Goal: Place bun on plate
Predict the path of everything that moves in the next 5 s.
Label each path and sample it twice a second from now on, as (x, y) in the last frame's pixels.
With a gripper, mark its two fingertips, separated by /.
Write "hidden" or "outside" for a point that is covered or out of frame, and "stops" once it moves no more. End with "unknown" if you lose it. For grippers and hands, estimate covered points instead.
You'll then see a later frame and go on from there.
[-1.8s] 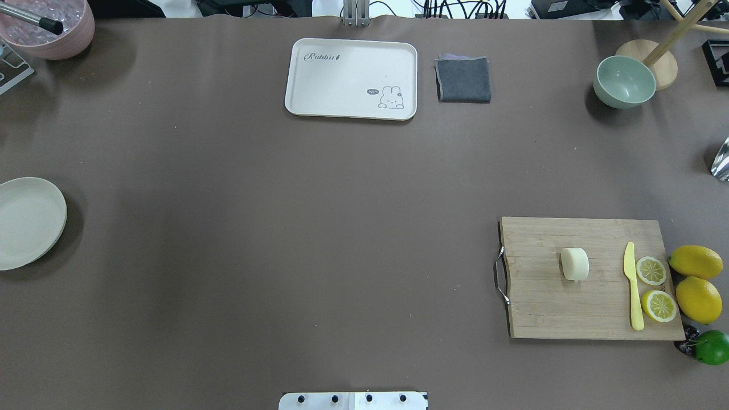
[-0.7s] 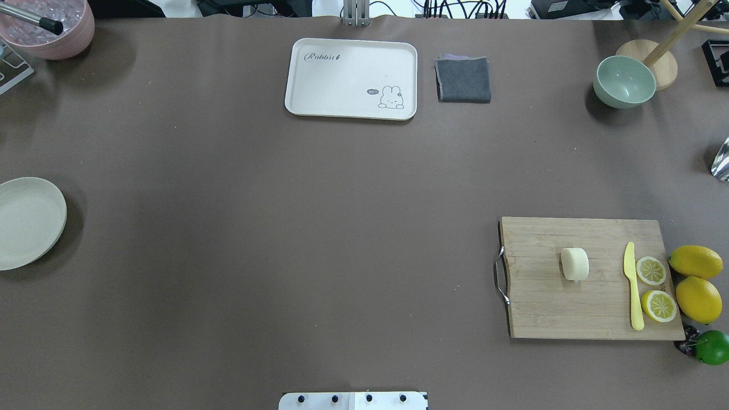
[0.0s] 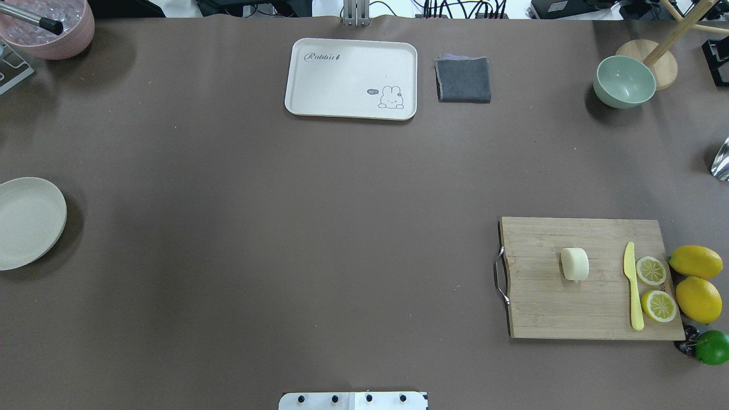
round cream plate: (18, 223) (18, 223) (18, 223) (18, 223) (18, 223) (18, 223) (18, 223) (20, 224) (27, 224) (41, 208) (88, 138)
robot's left gripper: outside outside outside outside outside outside outside outside outside (13, 174)/(14, 174) (40, 125)/(42, 125)
robot's right gripper: (712, 65)/outside (710, 61)/outside (693, 61)/outside (692, 64)/outside (690, 63)/outside (687, 63)/outside (690, 66)/outside (691, 68)/outside (689, 62)/outside (687, 61)/outside (679, 67)/(728, 64)

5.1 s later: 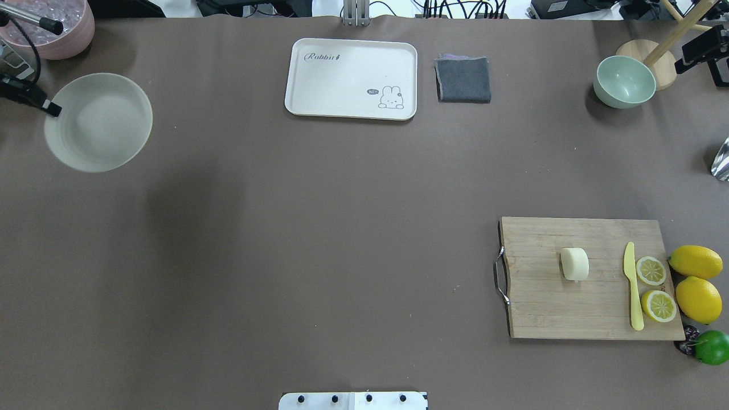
round cream plate: (98, 122) (203, 122) (269, 145) (312, 183) (350, 216) stops
robot's left gripper: (56, 114)/(57, 114) (153, 104)/(154, 104) (249, 148)/(251, 148) (294, 192)/(296, 192) (299, 212)/(310, 212) (276, 185)/(313, 185) (220, 108)/(259, 105) (181, 91)/(221, 89) (168, 89)/(210, 88) (168, 84)/(209, 83) (161, 78)/(203, 77)
robot's right gripper: (679, 68)/(728, 65) (679, 71)/(728, 67) (680, 71)/(728, 68) (680, 73)/(728, 70) (677, 72)/(725, 69) (662, 72)/(709, 67) (611, 108)/(654, 101) (595, 156)/(638, 152) (584, 198)/(626, 196) (561, 228)/(603, 225) (547, 249)/(590, 246)

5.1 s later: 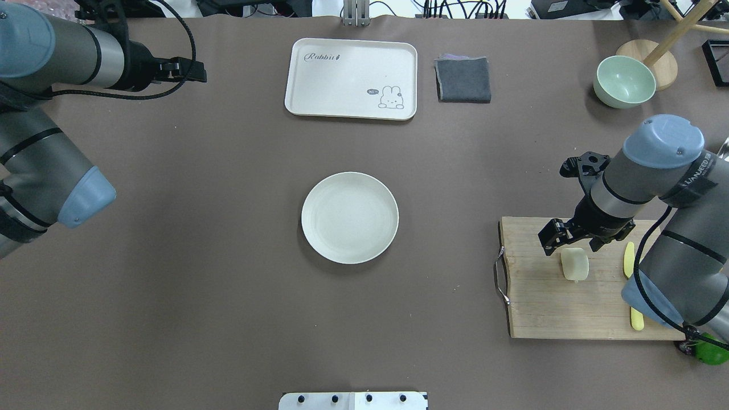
white steamed bun: (575, 264) (575, 264) (575, 264) (573, 264) (564, 251) (529, 185) (464, 158) (419, 168) (376, 196) (355, 209) (355, 206)
robot's left gripper: (159, 77)/(202, 76) (156, 77)/(199, 76) (155, 78)/(198, 77) (153, 75)/(196, 74) (153, 76)/(196, 74) (165, 80)/(208, 79) (186, 89)/(227, 90) (189, 91)/(230, 92) (188, 92)/(229, 93) (183, 95)/(224, 95) (183, 95)/(224, 96)
robot's right gripper: (547, 251)/(590, 247) (551, 252)/(593, 247) (553, 258)/(593, 253) (560, 262)/(576, 260) (559, 244)/(564, 243) (523, 179)/(528, 178) (460, 150)/(464, 149) (411, 161)/(415, 160) (370, 191)/(373, 190) (344, 208)/(349, 206) (335, 207)/(359, 200)

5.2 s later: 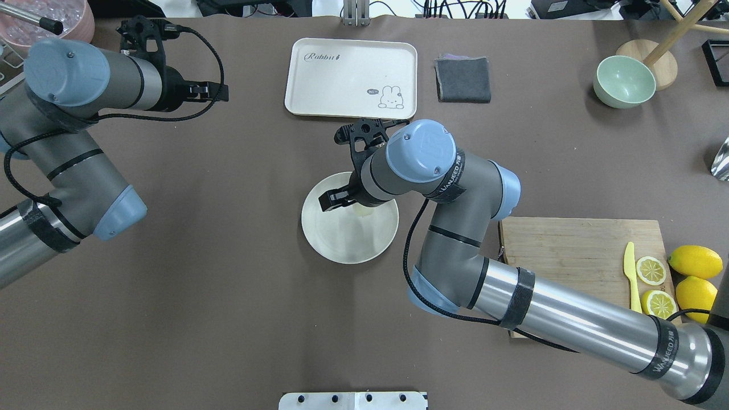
white steamed bun: (360, 202) (354, 200) (348, 197) stops
robot's left gripper: (183, 95)/(223, 96) (182, 95)/(222, 95) (164, 83)/(205, 84) (96, 57)/(138, 59) (43, 44)/(86, 41) outside/(19, 27) outside outside outside outside outside
robot's right gripper: (329, 205)/(365, 194) (316, 199)/(356, 189) (329, 164)/(371, 157) (394, 102)/(436, 101) (491, 59)/(533, 55) (591, 47)/(632, 38) (667, 55)/(710, 45) (717, 62)/outside (725, 67)/outside stops

